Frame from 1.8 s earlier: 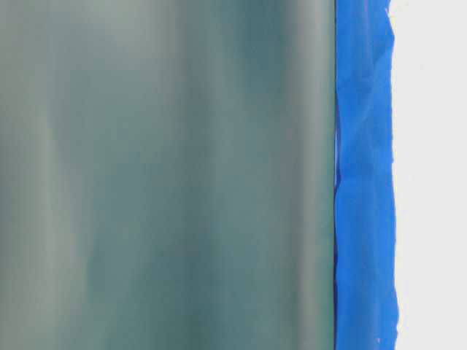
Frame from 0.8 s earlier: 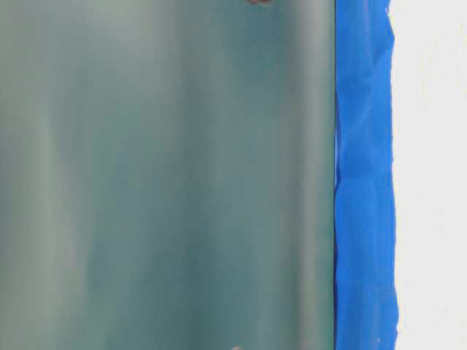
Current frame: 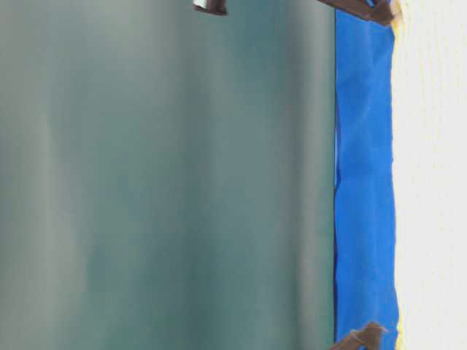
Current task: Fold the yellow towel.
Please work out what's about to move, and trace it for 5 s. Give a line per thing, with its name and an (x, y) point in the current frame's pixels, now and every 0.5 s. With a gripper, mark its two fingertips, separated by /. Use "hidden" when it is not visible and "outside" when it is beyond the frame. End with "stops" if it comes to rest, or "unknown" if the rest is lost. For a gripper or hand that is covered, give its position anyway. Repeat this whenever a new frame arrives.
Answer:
yellow checked towel: (431, 174) (428, 174) (419, 171) (411, 170) (419, 167) (440, 160) (455, 164) (462, 175) stops
left gripper: (386, 330)/(374, 324) (404, 335)/(398, 328) (381, 337)/(375, 330) (366, 344)/(360, 340) outside outside outside outside outside outside outside
right gripper: (394, 16)/(386, 24) (401, 17)/(396, 25) (371, 21)/(364, 28) (357, 14)/(349, 21) outside outside outside outside outside outside outside

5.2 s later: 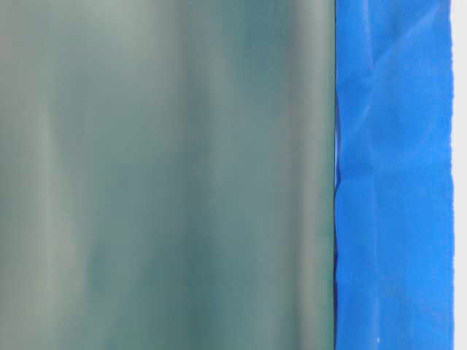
yellow checked towel: (460, 171) (439, 168) (392, 170) (388, 173) (377, 194) (375, 144) (375, 78) (378, 36) (401, 55) (413, 131) (416, 144)
left gripper: outside outside outside outside (341, 298)/(325, 289) outside outside outside outside (463, 143)/(456, 134) (451, 165)/(423, 154)
right gripper: outside outside outside (299, 23)/(292, 29) (281, 75)/(274, 80) (276, 82)/(270, 87) (275, 79)/(268, 84) (276, 74)/(269, 79) (288, 101)/(281, 106) (313, 163)/(306, 169) (316, 174)/(308, 180)

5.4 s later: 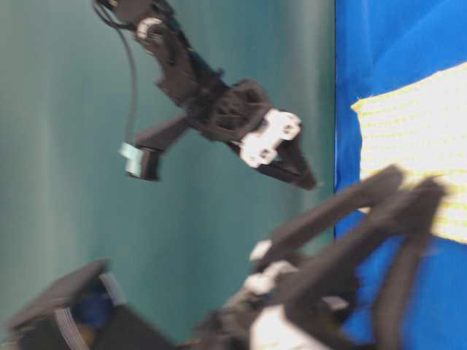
yellow checked towel: (419, 155) (419, 155) (419, 155) (419, 155) (418, 154) (418, 154) (417, 154) (410, 156) (401, 154) (401, 148) (425, 127)
left gripper: (441, 182)/(398, 170) (322, 198)/(301, 189) (280, 219)/(267, 212) (304, 215)/(293, 209) (332, 205)/(323, 201) (356, 208)/(349, 203) (375, 209)/(370, 205) (355, 210)/(349, 205) (350, 213)/(343, 208) (377, 221)/(368, 215) (440, 236)/(426, 227)
right gripper: (318, 182)/(310, 188) (267, 117)/(249, 123) (256, 73)/(234, 80) (294, 83)/(281, 89) (330, 102)/(323, 107) (353, 110)/(347, 116) (371, 117)/(366, 122) (357, 116)/(351, 122) (341, 107)/(335, 113) (347, 80)/(340, 87) (397, 46)/(387, 55)

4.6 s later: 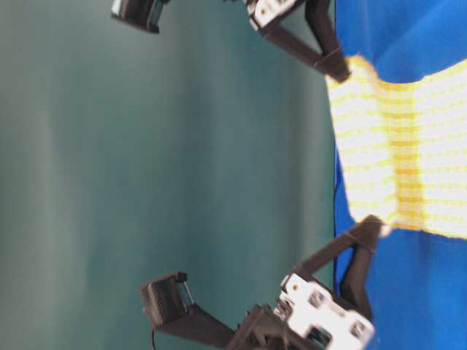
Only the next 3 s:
yellow checked towel: (401, 147) (431, 123) (444, 147) stops
left gripper: (382, 223)/(373, 217) (454, 239)/(439, 230) (466, 271)/(463, 262) (466, 277)/(465, 266) (465, 285)/(464, 256) (290, 321)/(278, 311) outside
right gripper: (349, 75)/(341, 82) (409, 39)/(399, 48) (466, 42)/(456, 51) (466, 22)/(466, 37) (465, 22)/(465, 47) (299, 2)/(288, 8) outside

